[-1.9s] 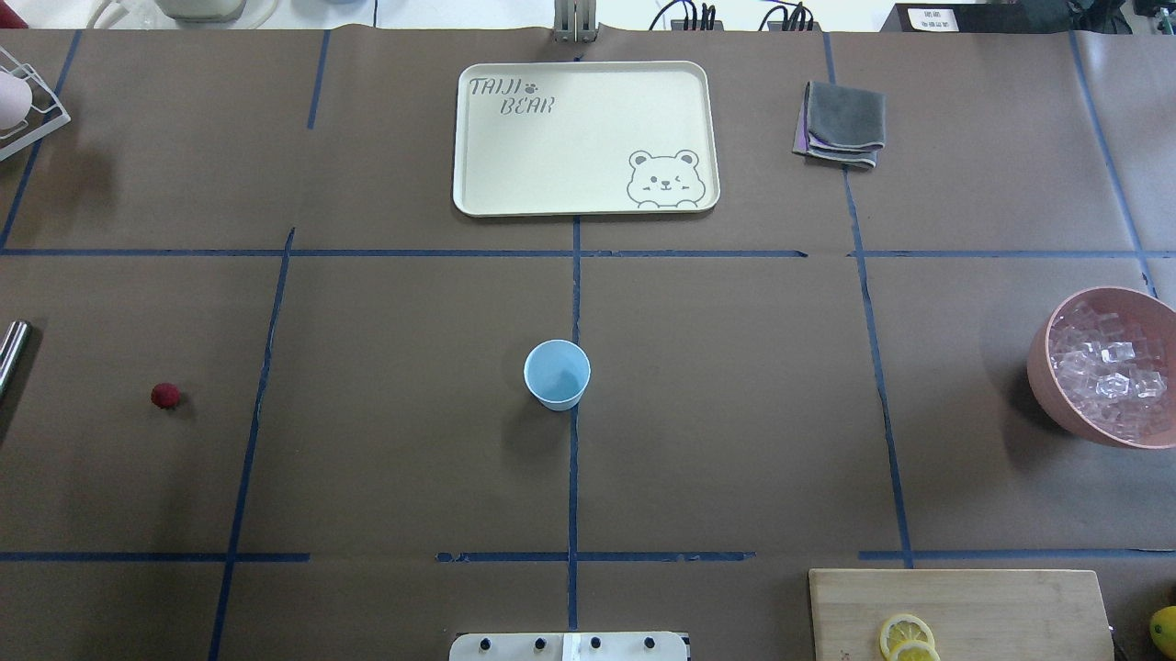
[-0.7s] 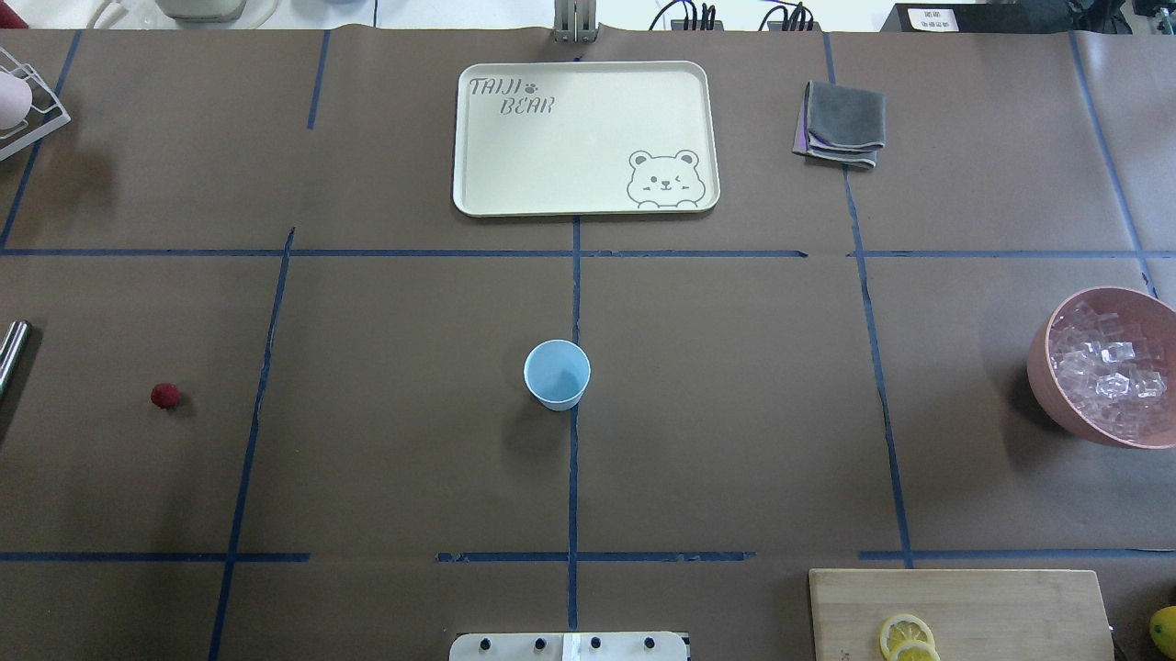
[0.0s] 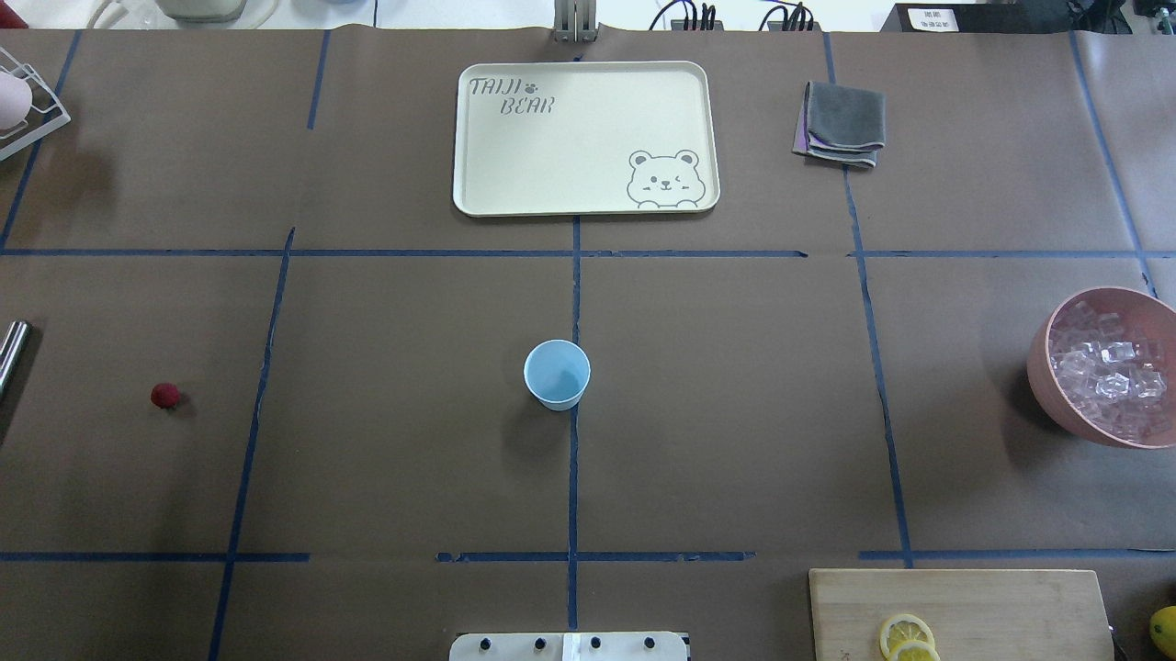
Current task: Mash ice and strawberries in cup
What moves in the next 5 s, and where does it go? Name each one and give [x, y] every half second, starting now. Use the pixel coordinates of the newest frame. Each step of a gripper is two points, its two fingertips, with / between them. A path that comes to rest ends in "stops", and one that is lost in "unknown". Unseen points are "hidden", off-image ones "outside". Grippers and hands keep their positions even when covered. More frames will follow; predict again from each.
clear ice cube: [1115, 353] [1115, 353] [1115, 353] [1115, 353] [1115, 353] [1109, 347] [1067, 290] [856, 287] [716, 310] [605, 338] [555, 356]
robot's right gripper: outside [1128, 308]/outside [1096, 340]/[1158, 333] [1089, 355]/[1150, 347] [1091, 361]/[1134, 355] [1098, 355]/[1115, 352] [1066, 290]/[1085, 289] [839, 270]/[859, 275] [631, 346]/[651, 354] [563, 349]/[583, 358] [553, 346]/[573, 355]

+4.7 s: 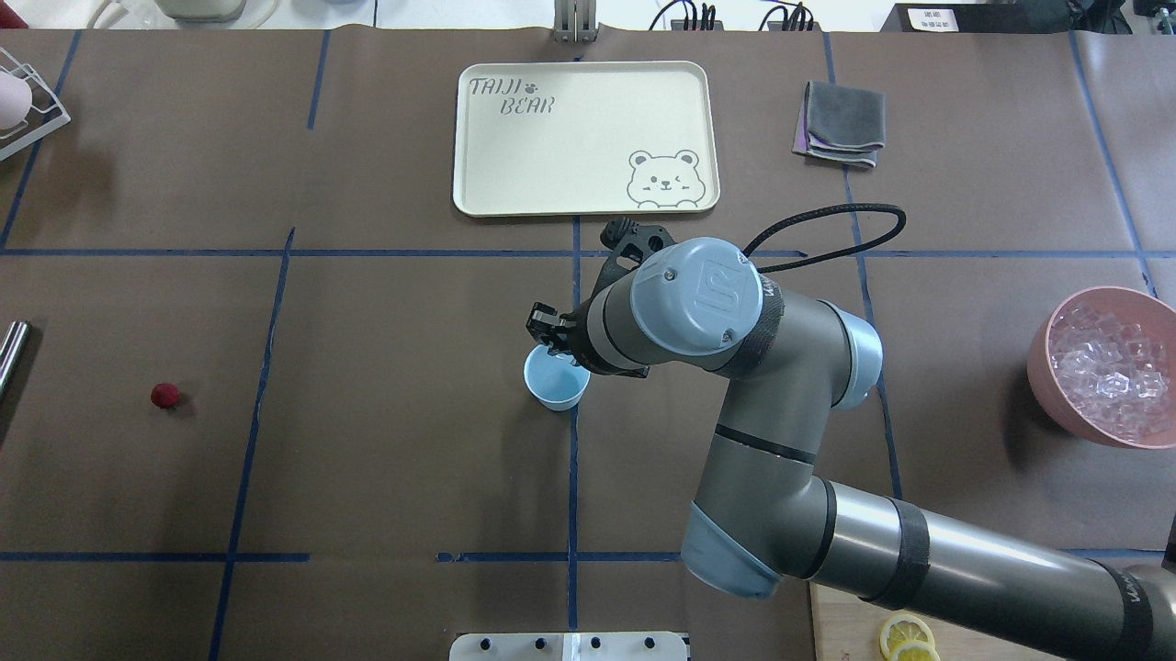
clear ice cube: [553, 351] [557, 362] [560, 372] [564, 383] stops
robot's right gripper: [555, 348]/[575, 357] [544, 336]/[583, 354] [582, 303]/[649, 335] [810, 294]/[878, 315] [997, 332]/[1071, 352] [1080, 376]/[1159, 401] [1089, 379]/[1169, 404] [1094, 383]/[1172, 408] [1096, 388]/[1162, 410] [1087, 382]/[1143, 403] [1090, 384]/[1129, 400]

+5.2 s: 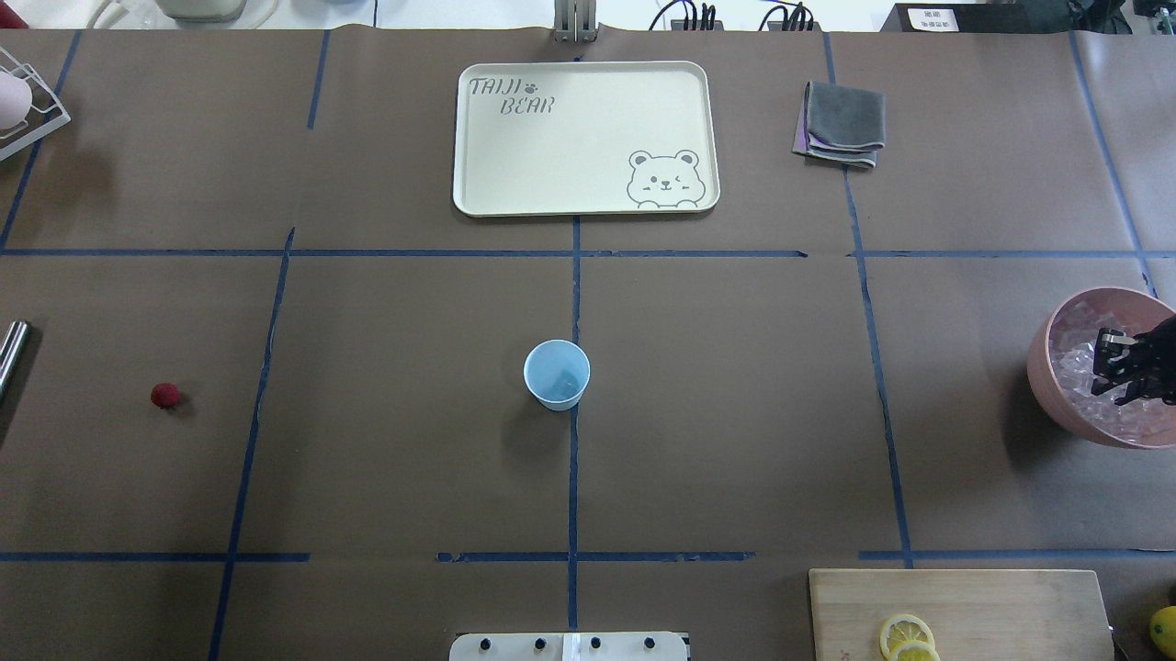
clear ice cube: [1110, 391] [1058, 371] [881, 321] [649, 380] [570, 370] [552, 365] [551, 370] stops
robot's right gripper: [1094, 389]/[1116, 398] [1058, 363]/[1076, 370] [864, 315]/[880, 325] [638, 375]/[654, 383] [567, 363]/[583, 371] [544, 359]/[566, 369] [542, 348]/[605, 379] [759, 297]/[827, 329] [903, 291]/[975, 312] [1052, 296]/[1128, 301] [1109, 322]/outside

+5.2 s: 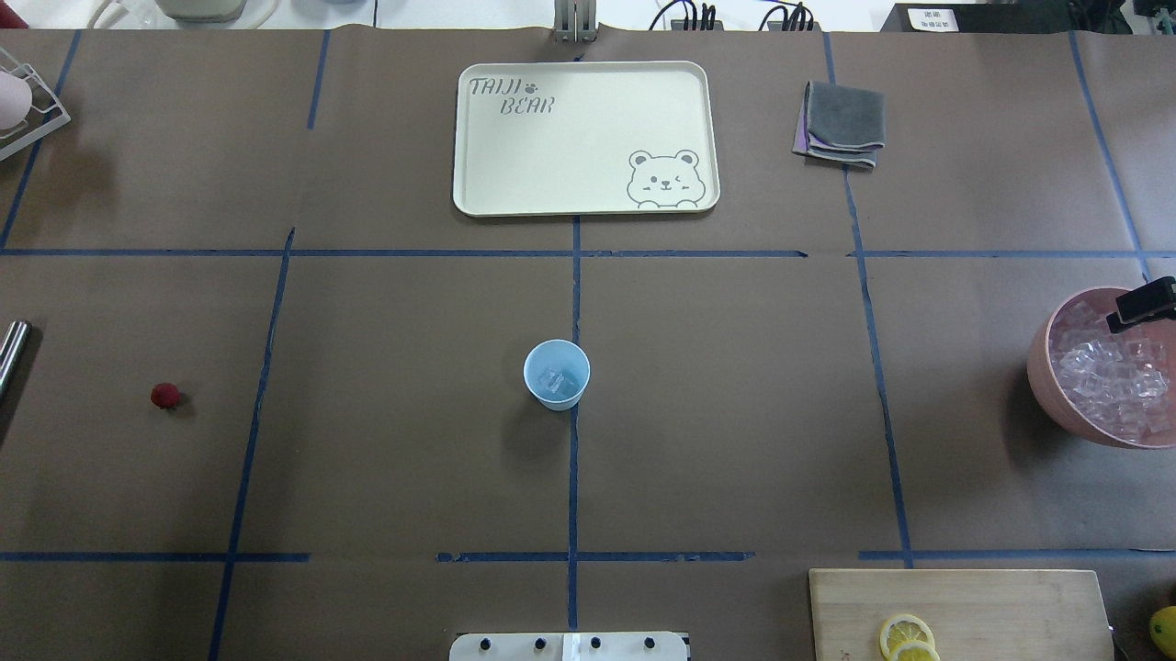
clear ice cube: [1147, 386] [1147, 386] [1147, 386] [1147, 386] [1147, 386] [1147, 386] [1142, 353] [1005, 299] [691, 344] [622, 352] [573, 358]
robot's right gripper: [1110, 328]/outside [1100, 356]/[1171, 352] [1116, 376]/outside [1117, 381]/outside [1122, 382]/[1165, 383] [1129, 384]/[1152, 384] [1127, 348]/[1146, 348] [994, 287]/[1012, 293] [684, 330]/[701, 341] [545, 344]/[561, 356] [529, 351]/[545, 363]

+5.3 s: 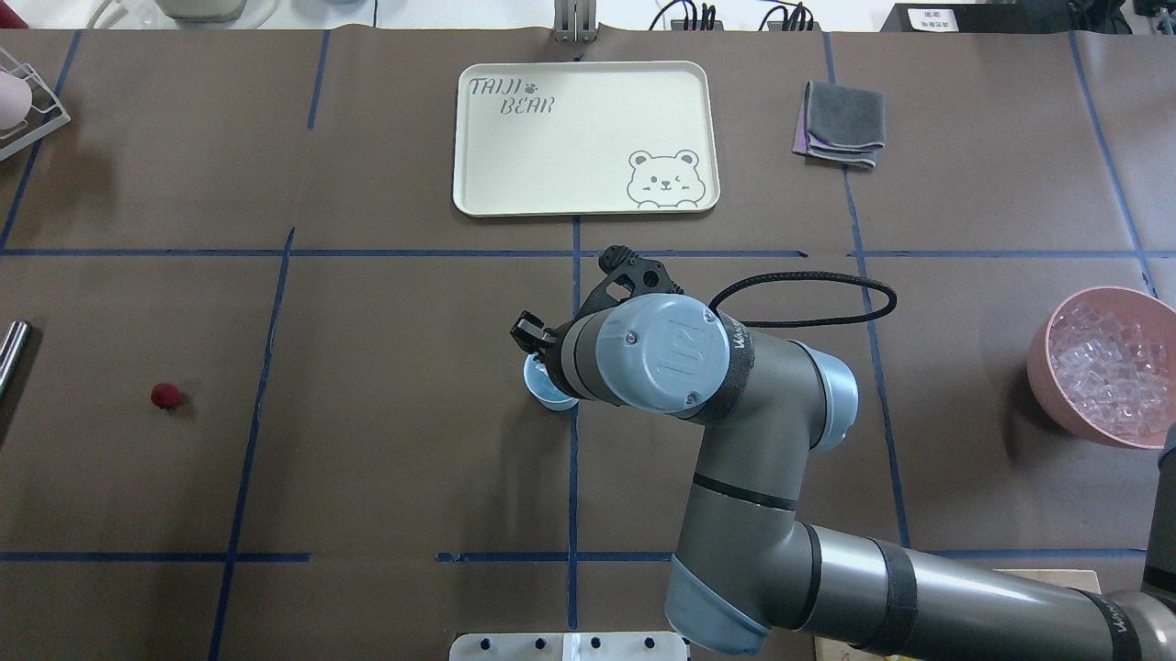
clear ice cube: [544, 362] [553, 386] stops
red strawberry: [165, 395] [165, 395] [165, 395] [165, 395] [165, 395] hidden hidden hidden hidden [168, 392] [222, 371]
robot's left gripper: outside outside outside [11, 349]/[76, 358] [81, 371]/[150, 380] [119, 392]/[188, 399] [120, 396]/[186, 403] [126, 395]/[186, 401] [126, 386]/[180, 392] [146, 387]/[169, 389] [202, 367]/[224, 368]
robot's right gripper: [541, 355]/[558, 367] [544, 350]/[580, 374] [620, 296]/[689, 339] [777, 250]/[853, 280] [812, 247]/[889, 272] stops

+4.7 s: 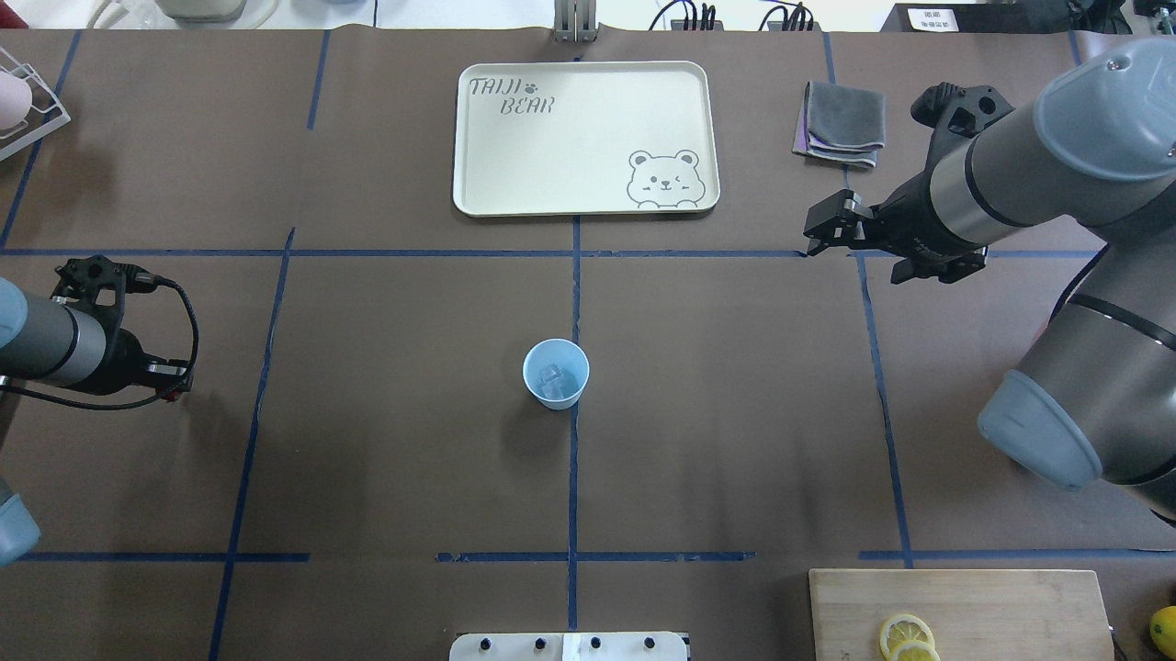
red strawberry: [171, 389] [283, 359] [468, 352] [527, 359] [545, 359] [553, 369] stops
robot's left gripper: [158, 382]/[181, 384] [273, 344]/[295, 342] [458, 349]/[481, 342] [520, 357]/[543, 350] [531, 353]/[555, 345] [493, 350]/[553, 333] [331, 343]/[395, 343] [135, 302]/[197, 315] [27, 307]/[79, 320] outside/[5, 310] outside
robot's right gripper: [813, 249]/[889, 274] [816, 250]/[892, 275] [836, 261]/[913, 286] [848, 270]/[926, 294] [852, 273]/[930, 296] [864, 273]/[941, 295] [928, 260]/[1008, 277] [991, 244]/[1070, 255] [1028, 243]/[1107, 254] [1042, 247]/[1120, 257] [1041, 248]/[1119, 260]

